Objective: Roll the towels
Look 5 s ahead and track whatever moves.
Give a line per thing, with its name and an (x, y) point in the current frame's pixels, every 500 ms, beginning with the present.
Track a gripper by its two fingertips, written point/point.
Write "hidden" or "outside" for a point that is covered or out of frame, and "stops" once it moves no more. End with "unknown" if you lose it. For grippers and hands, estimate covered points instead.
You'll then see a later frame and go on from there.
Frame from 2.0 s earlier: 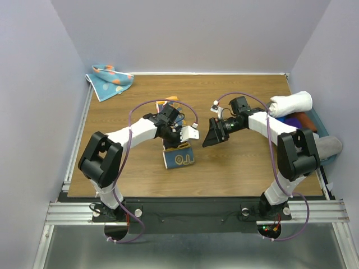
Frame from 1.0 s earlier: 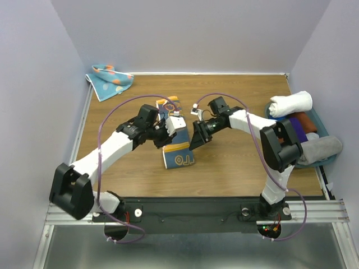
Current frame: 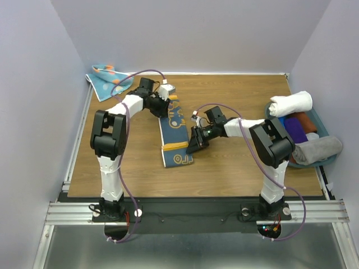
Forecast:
blue and yellow patterned towel: (174, 132) (174, 132) (174, 132) (176, 135) (177, 138) stops
robot's left gripper: (166, 115)/(168, 116) (170, 138)/(173, 157) (175, 157)/(175, 173) (175, 163)/(175, 165) (178, 175)/(178, 175) (180, 169)/(180, 169) (180, 168)/(180, 168) (179, 167)/(179, 167) (178, 165)/(178, 165) (163, 140)/(164, 144) (160, 151)/(161, 163)
robot's right gripper: (186, 152)/(188, 153) (180, 149)/(182, 149) (179, 156)/(181, 156) (181, 158)/(182, 158) (202, 127)/(210, 124) (215, 150)/(221, 137) (201, 166)/(204, 150) (185, 172)/(186, 157) (185, 166)/(185, 166) (187, 169)/(187, 169) (184, 170)/(184, 170)

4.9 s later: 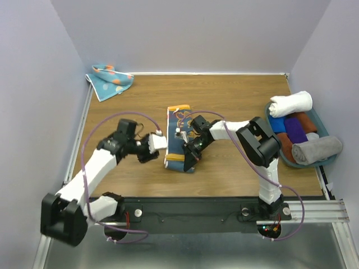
blue and yellow patterned towel: (180, 138) (180, 138) (181, 137) (181, 135) (181, 136) (181, 136) (181, 138) (181, 144) stops
robot's left gripper: (156, 147)/(157, 157) (177, 164)/(174, 176) (174, 164)/(174, 165) (176, 163)/(176, 163) (179, 164)/(179, 164) (178, 164)/(178, 165) (177, 164)/(177, 165) (163, 144)/(164, 150) (157, 141)/(158, 156) (177, 164)/(173, 179) (178, 168)/(177, 171)
robot's right gripper: (184, 170)/(184, 170) (184, 169)/(184, 169) (184, 168)/(184, 168) (198, 131)/(203, 129) (201, 146)/(207, 132) (189, 169)/(190, 151) (187, 164)/(187, 164) (187, 173)/(188, 172) stops

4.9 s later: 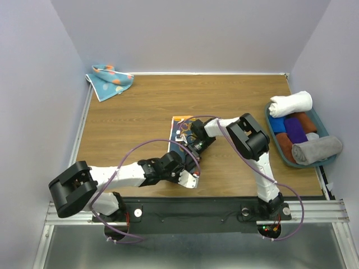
blue and yellow patterned towel: (182, 146) (180, 151) (179, 149) (177, 148) (176, 148) (173, 150) (172, 150) (172, 152) (172, 153) (172, 153) (169, 152)
robot's left gripper: (178, 166)/(176, 172) (180, 176)/(179, 179) (180, 171)/(180, 173) (177, 169)/(177, 170) (175, 167)/(175, 168) (162, 146)/(162, 154) (144, 133)/(148, 150) (166, 157)/(162, 176) (170, 162)/(167, 174) (170, 171)/(169, 174) (168, 167)/(167, 169)
robot's right gripper: (185, 173)/(185, 173) (196, 143)/(200, 141) (207, 141)/(214, 130) (189, 171)/(192, 153) (183, 167)/(183, 167) (176, 173)/(176, 172) (177, 171)/(177, 171) (176, 172)/(176, 172) (176, 172)/(176, 172) (179, 162)/(181, 163) (191, 134)/(197, 127)

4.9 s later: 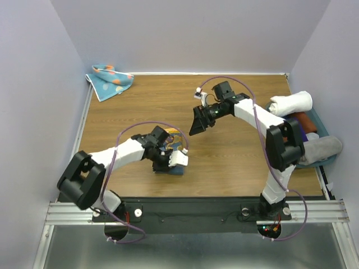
blue and yellow patterned towel: (169, 152) (168, 151) (167, 150) (168, 150) (171, 151) (177, 158) (179, 162) (179, 162) (179, 162) (176, 160) (173, 159)
robot's left gripper: (168, 169)/(168, 171) (167, 164)/(167, 165) (167, 164)/(167, 165) (166, 163)/(166, 165) (148, 132)/(150, 139) (143, 130)/(148, 148) (171, 157)/(168, 177) (179, 168)/(176, 180) (177, 173)/(177, 176) (176, 167)/(175, 169) (174, 165)/(174, 166)
robot's right gripper: (189, 134)/(196, 130) (193, 144)/(199, 130) (173, 168)/(174, 149) (173, 164)/(173, 162) (181, 169)/(181, 167) (185, 176)/(185, 175) (184, 178)/(185, 178) (185, 177)/(185, 177) (186, 170)/(189, 171) (198, 141)/(203, 136) (192, 156)/(197, 143)

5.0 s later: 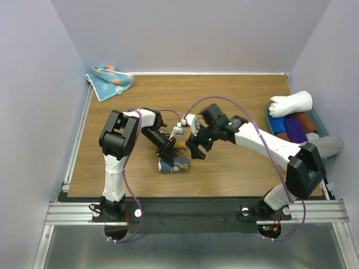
blue and yellow patterned towel: (173, 159) (173, 159) (172, 159) (177, 165) (180, 168) (181, 170) (181, 170) (182, 169) (182, 167) stops
robot's left gripper: (174, 165)/(174, 166) (173, 165)/(173, 166) (171, 163)/(171, 165) (151, 131)/(154, 141) (148, 133)/(152, 151) (171, 161)/(168, 180) (178, 168)/(175, 181) (180, 175)/(179, 178) (180, 171)/(180, 174) (178, 164)/(178, 165) (178, 163)/(178, 164)
robot's right gripper: (192, 156)/(197, 143) (179, 169)/(182, 152) (178, 167)/(178, 165) (184, 173)/(184, 171) (186, 176)/(187, 175) (187, 178)/(188, 178) (188, 178)/(188, 178) (189, 177)/(190, 177) (200, 143)/(204, 139) (210, 143)/(215, 132) (186, 163)/(190, 146)

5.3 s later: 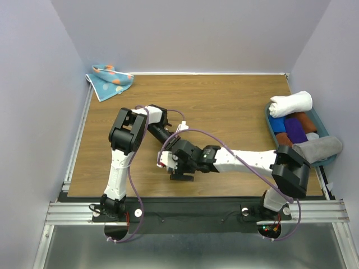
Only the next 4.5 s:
blue and yellow patterned towel: (182, 164) (182, 164) (183, 160) (195, 152) (235, 124) (277, 111) (310, 114) (309, 118) hidden (312, 119)
robot's left gripper: (178, 163)/(178, 163) (177, 162)/(177, 162) (172, 154)/(172, 156) (153, 129)/(156, 139) (151, 123)/(156, 136) (153, 127)/(158, 140) (153, 127)/(158, 140) (152, 127)/(157, 140) (152, 127)/(157, 140) (140, 109)/(151, 120)
robot's right gripper: (183, 173)/(184, 154) (183, 167)/(183, 158) (182, 162)/(182, 158) (195, 157)/(197, 153) (228, 126)/(231, 124) (305, 108)/(310, 107) (320, 119)/(324, 118) (315, 125)/(319, 124) (305, 126)/(322, 122) (305, 110)/(326, 105)

